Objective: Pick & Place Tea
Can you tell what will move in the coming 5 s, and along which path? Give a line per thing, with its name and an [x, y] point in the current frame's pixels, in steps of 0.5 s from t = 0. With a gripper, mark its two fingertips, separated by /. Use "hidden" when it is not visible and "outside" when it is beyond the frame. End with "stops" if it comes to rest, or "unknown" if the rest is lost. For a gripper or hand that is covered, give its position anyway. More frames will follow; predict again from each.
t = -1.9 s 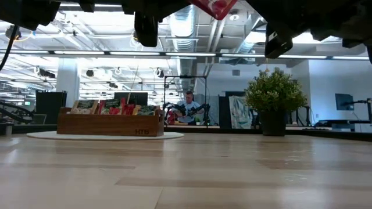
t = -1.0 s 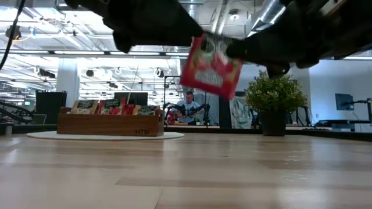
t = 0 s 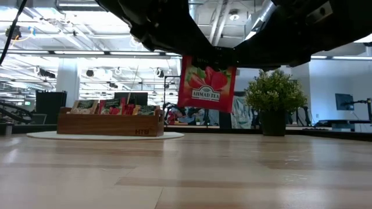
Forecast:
red tea packet: [207, 80] [171, 90] [134, 101] [116, 108] [119, 111] [117, 112] stops
robot's left gripper: [216, 59]/[217, 59] [139, 63]/[139, 63] [114, 82]/[114, 82] [128, 96]/[128, 96] [130, 98]/[130, 98] [123, 101]/[124, 103] [116, 94]/[115, 98] [121, 77]/[123, 79] [124, 97]/[125, 100] [133, 79]/[133, 79] [118, 94]/[120, 95]
robot's right gripper: [221, 64]/[221, 64] [232, 68]/[230, 71] [236, 67]/[232, 71] [236, 64]/[231, 69] [244, 61]/[237, 68] [244, 60]/[238, 67] [244, 60]/[238, 67] [243, 59]/[236, 66] [240, 55]/[234, 63] stops

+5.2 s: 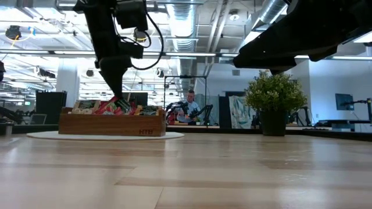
beige tea packet: hidden hidden hidden hidden hidden hidden hidden hidden [20, 148] [22, 148] [28, 149]
robot's left gripper: [118, 96]/[119, 97] [122, 90]/[122, 90] [118, 93]/[118, 93] [104, 104]/[104, 104] [110, 75]/[110, 76] [31, 80]/[30, 79] outside outside [27, 88]/[27, 88] outside [0, 145]/[16, 135]
robot's right gripper: [241, 56]/[235, 64] [244, 63]/[238, 70] [259, 58]/[249, 66] [257, 59]/[248, 67] [257, 59]/[248, 67] [260, 59]/[250, 67] [263, 57]/[252, 66] [261, 55]/[250, 64] [257, 55]/[248, 66] [251, 55]/[242, 66] [251, 55]/[242, 67]

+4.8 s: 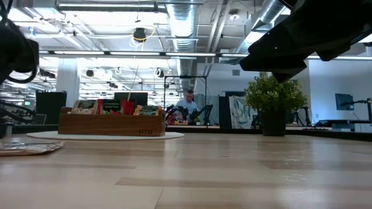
beige tea packet: [26, 149] [31, 150] [47, 137] [63, 125] [79, 113] [81, 97] [83, 94] [85, 101] [85, 101] [85, 104] [85, 108]
robot's left gripper: outside [23, 152]/[41, 139] [5, 160]/[14, 153] outside [63, 84]/[63, 84] [76, 66]/[76, 66] [76, 75]/[76, 75] [85, 87]/[85, 87] [82, 82]/[82, 83] [82, 79]/[82, 83] [84, 89]/[84, 89]
robot's right gripper: [251, 55]/[242, 66] [251, 55]/[242, 66] [251, 55]/[242, 67] [251, 55]/[242, 67] [251, 56]/[243, 67] [251, 56]/[243, 67] [251, 57]/[243, 68] [252, 57]/[243, 68] [252, 58]/[244, 69] [257, 60]/[248, 71] [257, 61]/[248, 71]

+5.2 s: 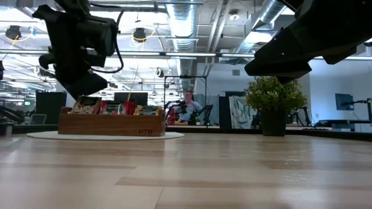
robot's left gripper: [77, 98]/[77, 98] [68, 99]/[68, 99] [89, 74]/[89, 74] [102, 68]/[102, 68] [125, 62]/[125, 62] [124, 55]/[124, 55] [120, 53]/[120, 53] [113, 57]/[113, 57] [96, 49]/[96, 49] [94, 53]/[94, 53] [95, 60]/[95, 60]
robot's right gripper: [257, 61]/[248, 71] [257, 61]/[248, 72] [264, 71]/[257, 77] [284, 26]/[284, 27] [286, 36]/[286, 36] [293, 47]/[293, 47] [315, 38]/[315, 38] [309, 38]/[309, 38] stops

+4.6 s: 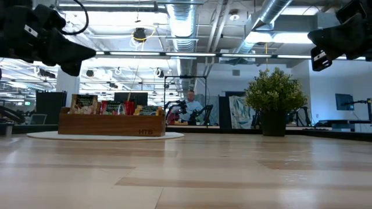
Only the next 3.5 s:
robot's left gripper: [94, 57]/[94, 57] [95, 60]/[95, 60] [87, 41]/[87, 41] [86, 44]/[86, 44] stops
robot's right gripper: [309, 36]/[309, 36] [309, 36]/[309, 36] [301, 40]/[301, 40] [296, 44]/[296, 44] stops

